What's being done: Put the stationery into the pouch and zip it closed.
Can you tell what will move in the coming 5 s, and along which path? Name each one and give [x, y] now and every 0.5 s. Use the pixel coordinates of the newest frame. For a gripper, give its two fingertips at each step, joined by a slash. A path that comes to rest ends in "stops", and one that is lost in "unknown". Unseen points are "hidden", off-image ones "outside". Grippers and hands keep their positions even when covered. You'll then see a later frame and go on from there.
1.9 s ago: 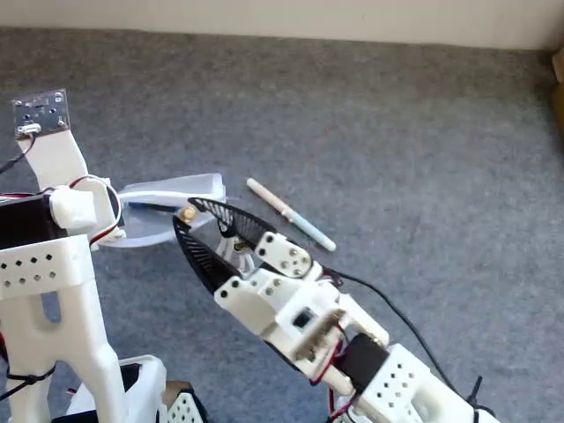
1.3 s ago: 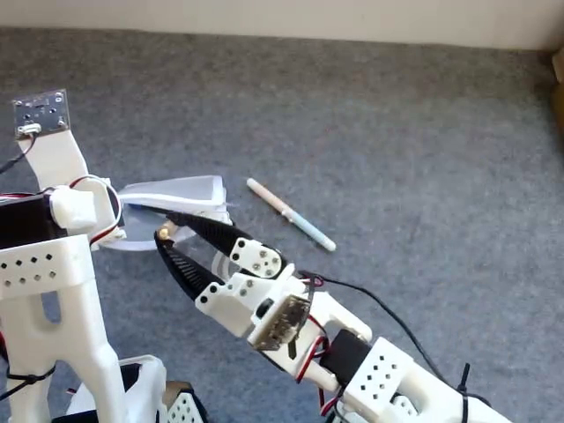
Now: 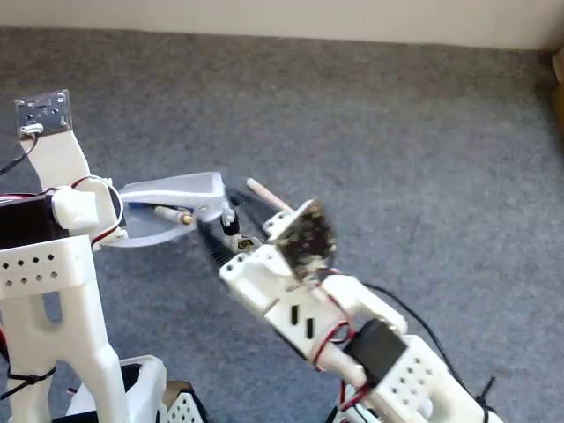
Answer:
translucent zip pouch: [162, 208] [155, 207] [149, 204] stops
pink and blue pastel pen: [291, 214] [291, 214] hidden hidden hidden hidden [296, 234] [299, 233] [281, 216] [263, 202] [237, 201]
white pen with tan tip: [173, 215] [159, 213] [152, 209] stops
dark blue pen: [159, 207] [150, 206] [146, 203] stops
left gripper: [115, 209]/[119, 214] [106, 207]/[110, 212] [100, 203]/[103, 208] stops
right gripper: [196, 219]/[227, 190] [247, 209]/[270, 190] [258, 207]/[282, 192] [245, 210]/[273, 192] [251, 204]/[274, 189] [261, 199]/[277, 189] [271, 194]/[282, 189] [272, 192]/[284, 186] [259, 192]/[274, 185] [245, 188]/[263, 182] [219, 189]/[240, 180]

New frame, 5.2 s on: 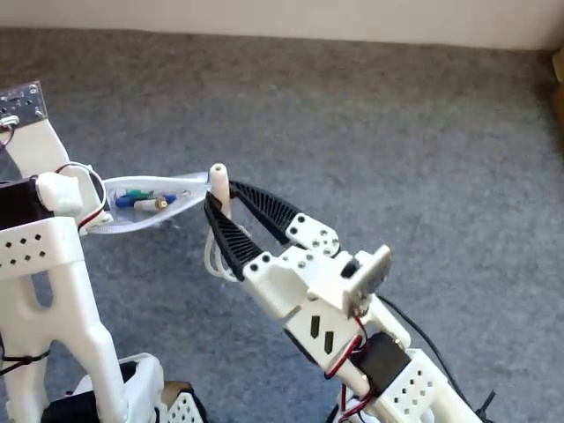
pink and blue pastel pen: [224, 203] [204, 216] [148, 208] [149, 206] [151, 205] [152, 203] [155, 203] stops
white pen with tan tip: [150, 205] [150, 205] [150, 205] [144, 206] [138, 207] stops
right gripper: [207, 192]/[228, 182] [194, 211]/[229, 196] [136, 203]/[169, 186] [133, 198]/[163, 177] [131, 193]/[157, 168] [139, 195]/[160, 171] [164, 208]/[176, 192] [189, 220]/[193, 214] [202, 223]/[224, 201] [205, 223]/[239, 195] [199, 220]/[231, 198]

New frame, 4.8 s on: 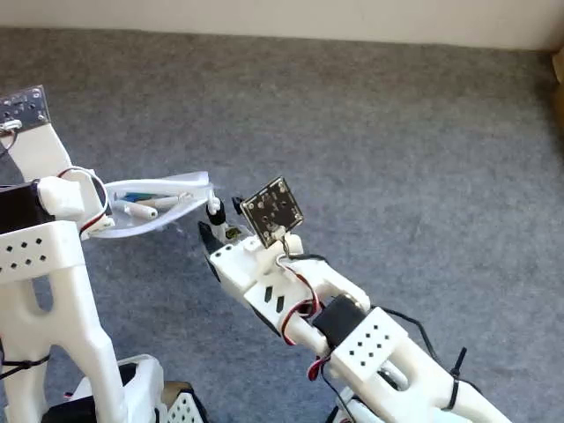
translucent zip pouch: [148, 204] [149, 205] [150, 206] [152, 208] [158, 210] [187, 207] [236, 209] [303, 216] [339, 202] [343, 187] [342, 185]
pink and blue pastel pen: [157, 203] [158, 204] [158, 206] [160, 209] [165, 215] [193, 216] [237, 219] [307, 220] [348, 199] [355, 180] [358, 177]
white pen with tan tip: [136, 209] [136, 210] [137, 210] [141, 213] [145, 213] [175, 208] [229, 216] hidden hidden [322, 189] [328, 182]
dark blue pen: [143, 199] [143, 200] [143, 201] [142, 204] [144, 207] [182, 206] [237, 209] hidden hidden hidden [316, 176]
green and white glue stick: [137, 196] [138, 196] [138, 197] hidden hidden hidden hidden hidden hidden hidden [305, 148]
left gripper: [102, 205]/[106, 211] [103, 205]/[106, 211] [103, 205]/[107, 211] [105, 206]/[108, 211] [109, 202]/[112, 207] [142, 190]/[144, 195] [207, 178]/[209, 183] [280, 178]/[289, 199] [289, 172]/[306, 208] [270, 173]/[290, 215] [267, 194]/[287, 238]
right gripper: [198, 222]/[234, 197] [199, 218]/[227, 199] [200, 213]/[220, 200] [209, 223]/[225, 212] [222, 246]/[236, 236] [241, 268]/[254, 259] [251, 280]/[269, 270] [253, 282]/[273, 270] [276, 265]/[294, 255] [301, 249]/[318, 241] [313, 247]/[331, 240]

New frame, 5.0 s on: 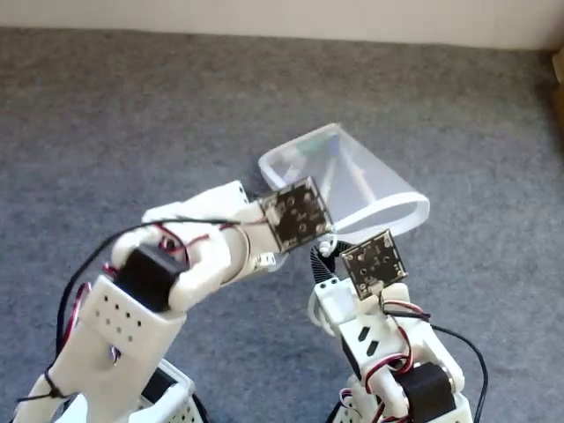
translucent zip pouch: [342, 185] [333, 195] [328, 201] [330, 201] [330, 194] [330, 184] [329, 185] [326, 186] [324, 186] [322, 187] [319, 188]
pink and blue pastel pen: [358, 177] [348, 186] [343, 191] [344, 190] [342, 183] [335, 177] [332, 179] [329, 181] [326, 182] [324, 184] [322, 184]
white pen with tan tip: [328, 182] [320, 189] [316, 194] [315, 195] [313, 194] [313, 189] [313, 190] [310, 191] [308, 192] stops
dark blue pen: [316, 176] [308, 183] [304, 187] [304, 187] [303, 184] [300, 182] [298, 184] [295, 185] [293, 186] stops
green and white glue stick: [305, 148] [302, 157] [300, 163] [302, 163] [301, 161] [296, 163] [292, 167] [289, 168] [287, 169] stops
small white eraser: [293, 171] [286, 178] [282, 182] [283, 182] [283, 182] [279, 186] [276, 190] [274, 192] [271, 193] stops
left gripper: [267, 194]/[287, 238] [274, 203]/[293, 240] [280, 207]/[298, 240] [286, 207]/[300, 235] [294, 208]/[304, 230] [300, 209]/[304, 220] [303, 210]/[305, 218] [304, 210]/[308, 221] [305, 212]/[311, 226] [306, 213]/[314, 231] [307, 215]/[314, 232]
right gripper: [313, 247]/[331, 240] [295, 261]/[315, 251] [285, 271]/[305, 258] [287, 274]/[307, 261] [294, 271]/[313, 258] [322, 239]/[338, 231] [354, 209]/[370, 206] [366, 198]/[381, 196] [361, 199]/[375, 196] [356, 199]/[370, 196] [372, 191]/[385, 188]

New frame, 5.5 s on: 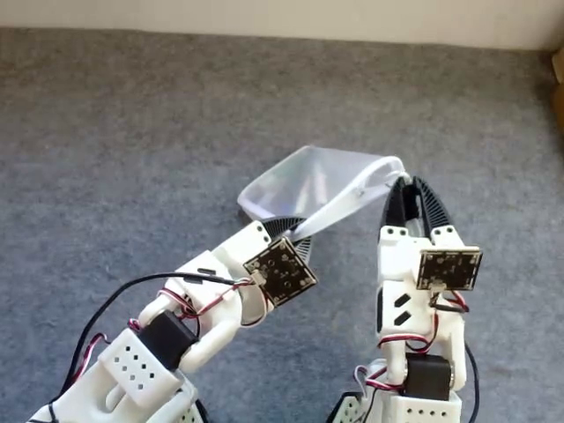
translucent zip pouch: [316, 189] [307, 202] [294, 210] [291, 211] [293, 231] [293, 297] stops
pink and blue pastel pen: [320, 184] [308, 198] [292, 209] hidden hidden [303, 286] stops
white pen with tan tip: [303, 194] [291, 210] hidden hidden hidden [291, 307] stops
dark blue pen: [289, 188] hidden hidden hidden hidden [284, 277] stops
green and white glue stick: [284, 173] hidden hidden hidden hidden [265, 234] stops
small white eraser: [268, 196] hidden hidden hidden hidden [256, 261] stops
left gripper: [308, 219]/[312, 228] [292, 226]/[297, 239] [275, 230]/[284, 243] [263, 226]/[279, 243] [243, 225]/[278, 255] [196, 240]/[242, 266] [184, 240]/[216, 259] [172, 241]/[189, 251] [175, 256]/[183, 261] [183, 270]/[190, 275] [183, 273]/[190, 277]
right gripper: [401, 177]/[415, 176] [417, 170]/[432, 169] [408, 170]/[429, 169] [395, 182]/[443, 180] [379, 220]/[453, 213] [376, 269]/[457, 249] [366, 271]/[417, 258] [356, 272]/[377, 267] [346, 276]/[355, 273] stops

